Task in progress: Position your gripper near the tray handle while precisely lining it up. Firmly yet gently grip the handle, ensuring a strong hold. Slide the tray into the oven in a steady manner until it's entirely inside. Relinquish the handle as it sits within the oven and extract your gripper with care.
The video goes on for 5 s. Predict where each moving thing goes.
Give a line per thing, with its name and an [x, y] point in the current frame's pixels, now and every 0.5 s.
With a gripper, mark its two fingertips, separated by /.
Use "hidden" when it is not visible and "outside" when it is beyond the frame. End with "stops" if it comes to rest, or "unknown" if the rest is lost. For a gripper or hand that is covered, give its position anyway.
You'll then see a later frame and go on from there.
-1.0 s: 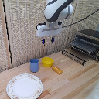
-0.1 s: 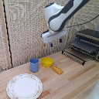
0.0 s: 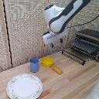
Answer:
gray ribbed oven tray: [86, 45] [86, 45] [86, 45] [86, 45] [86, 45] [86, 45] [86, 45] [86, 45] [86, 45] [86, 45] [88, 44]
gripper: [61, 42]/[53, 46] [64, 43]/[57, 49] [66, 43]/[60, 49] [66, 42]/[62, 49] [70, 42]/[67, 49] [76, 42]/[73, 50] [81, 44]/[78, 50] [82, 45]/[78, 52] [81, 48]/[80, 51] [80, 49]/[80, 50] [81, 47]/[81, 47]

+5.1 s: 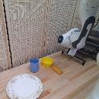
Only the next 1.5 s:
gray ribbed oven tray: [88, 44] [91, 43] [93, 43] [94, 42]
gripper: [81, 47]/[81, 48] [85, 47]/[84, 48] [88, 46]/[88, 46] [89, 46]/[89, 46]

